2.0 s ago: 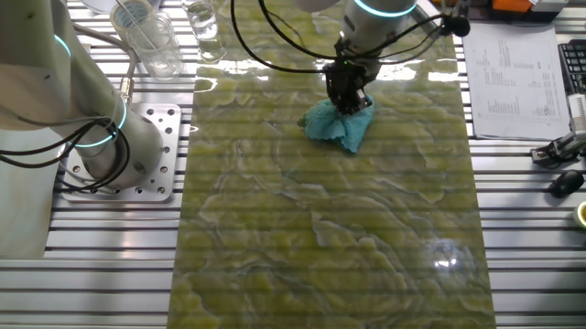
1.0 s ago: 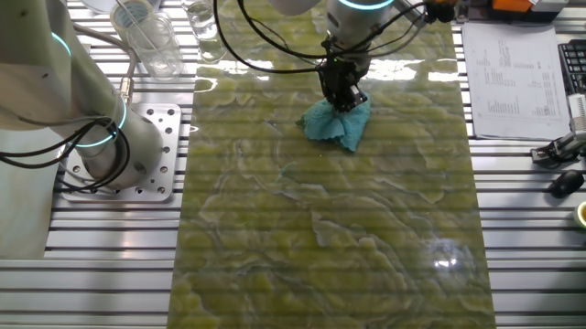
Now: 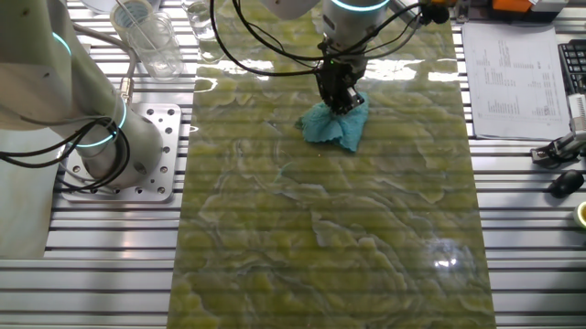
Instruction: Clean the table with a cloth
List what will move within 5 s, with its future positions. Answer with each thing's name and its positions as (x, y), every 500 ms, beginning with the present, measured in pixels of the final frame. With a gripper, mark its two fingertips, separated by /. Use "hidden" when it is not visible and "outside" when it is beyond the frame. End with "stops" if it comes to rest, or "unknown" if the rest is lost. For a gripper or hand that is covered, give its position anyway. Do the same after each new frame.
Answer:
teal cloth: (334, 122) (333, 121) (331, 118) (327, 115) (323, 109) (320, 101) (318, 91) (316, 84) (316, 76) (319, 73) (328, 93)
gripper: (330, 113)/(332, 115) (328, 113)/(330, 115) (327, 110)/(329, 113) (320, 106)/(321, 109) (316, 99)/(318, 101) (314, 88)/(315, 91) (311, 78)/(312, 81) (310, 71)/(311, 74) (309, 61)/(310, 64) (313, 61)/(315, 64) (326, 81)/(328, 83)

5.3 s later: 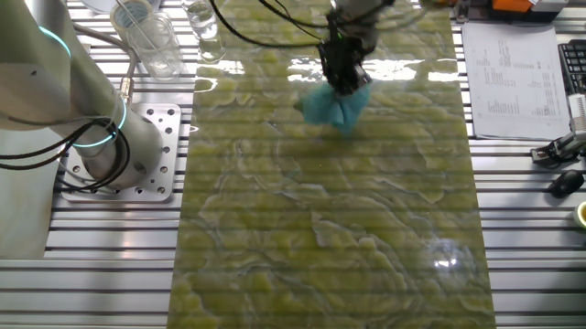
teal cloth: (334, 105) (335, 135) (332, 143) (331, 143) (334, 143) (345, 167) (345, 174) (345, 178) (344, 179) stops
gripper: (334, 96)/(336, 99) (333, 122)/(336, 124) (330, 131)/(333, 133) (330, 130)/(333, 133) (332, 134)/(334, 137) (343, 159)/(345, 162) (341, 167)/(344, 170) (342, 168)/(344, 171) (340, 164)/(348, 174) (337, 153)/(352, 174) (337, 153)/(352, 175)

